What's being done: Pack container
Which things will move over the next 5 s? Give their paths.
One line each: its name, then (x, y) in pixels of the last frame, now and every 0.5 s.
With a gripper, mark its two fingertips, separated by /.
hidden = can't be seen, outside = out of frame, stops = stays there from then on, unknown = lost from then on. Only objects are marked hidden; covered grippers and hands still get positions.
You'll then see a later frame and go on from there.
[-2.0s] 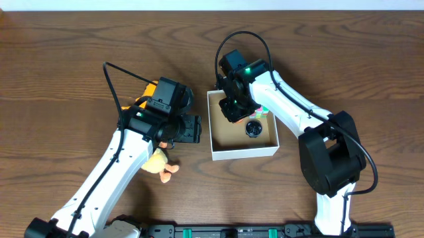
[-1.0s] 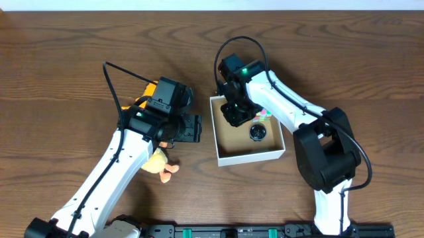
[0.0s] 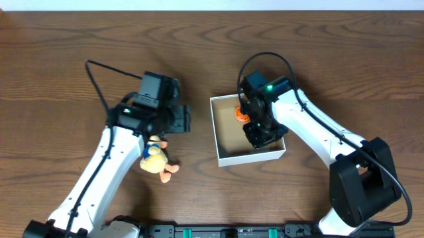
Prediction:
white cardboard box: (247, 129) (250, 130) (250, 130) (250, 130) (250, 128) (249, 125) (248, 123) (248, 119) (249, 114) stops
orange round cap: (242, 114) (244, 114) (244, 114) (244, 114) (244, 113) (244, 111) (244, 108) (245, 105) (246, 101) stops
robot's left gripper: (167, 120)/(188, 118) (152, 117)/(173, 113) (152, 116)/(173, 113) (152, 116)/(173, 113) (151, 113)/(172, 109) (138, 110)/(159, 104) (138, 110)/(159, 104) (138, 110)/(159, 104) (133, 111)/(164, 102) (118, 113)/(153, 110) (115, 102)/(149, 100)
robot's right gripper: (256, 146)/(264, 143) (261, 148)/(269, 145) (257, 136)/(266, 133) (256, 132)/(266, 129) (241, 126)/(249, 122) (234, 111)/(240, 107) (227, 104)/(236, 99) (243, 91)/(254, 90) (235, 96)/(250, 93) (269, 65)/(305, 58) (326, 68)/(363, 73)

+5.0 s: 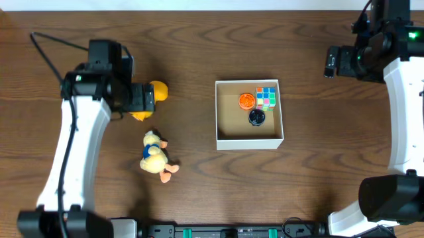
orange rubber animal toy: (145, 101) (145, 101) (145, 101) (146, 99) (170, 88) (224, 93) (249, 122) (245, 127) (242, 129) stops
robot's left gripper: (115, 102)/(149, 100) (127, 98)/(156, 103) (134, 106)/(161, 113) (145, 109)/(150, 110) (152, 72)/(156, 73) (236, 102)/(238, 104) (239, 123)/(241, 125) (233, 123)/(240, 134) (231, 120)/(242, 137) (227, 116)/(242, 137) (182, 73)/(212, 96)

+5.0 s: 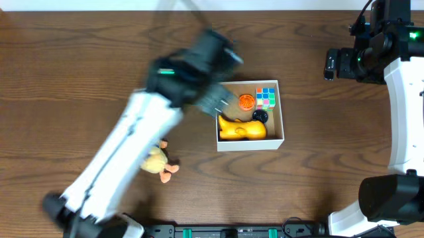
yellow plush duck: (156, 156) (156, 156) (155, 157) (153, 159) (169, 136) (211, 82) (223, 91) (236, 100) (241, 104) stops
robot's left gripper: (182, 73)/(212, 96) (115, 117)/(151, 109) (133, 153)/(164, 146) (144, 162)/(158, 158) (150, 134)/(155, 133) (207, 81)/(212, 85) (232, 93)/(235, 97) (231, 98)/(236, 107) (225, 86)/(239, 113) (170, 60)/(202, 78) (108, 56)/(145, 59)
robot's right gripper: (325, 71)/(362, 75) (325, 69)/(362, 73) (325, 69)/(362, 73) (325, 69)/(362, 73) (325, 69)/(362, 73) (325, 69)/(362, 73) (325, 69)/(362, 73) (325, 69)/(362, 73) (325, 69)/(362, 73) (326, 62)/(363, 65) (307, 27)/(343, 27)

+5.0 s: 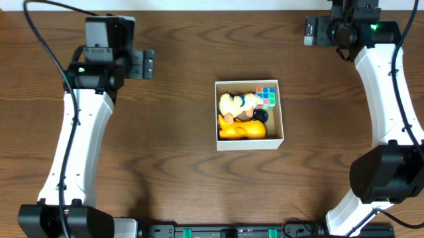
robot's left gripper: (108, 56)/(145, 59) (97, 82)/(135, 80) (97, 142)/(135, 139) (92, 147)/(131, 143) (92, 147)/(131, 143) (92, 147)/(131, 143) (92, 147)/(131, 143) (92, 147)/(131, 143) (92, 147)/(131, 143) (87, 154)/(127, 148) (90, 145)/(128, 137)
robot's right gripper: (307, 27)/(343, 27) (318, 40)/(355, 42) (322, 106)/(359, 111) (320, 122)/(356, 127) (318, 140)/(354, 145) (316, 153)/(352, 155) (309, 133)/(346, 131) stops

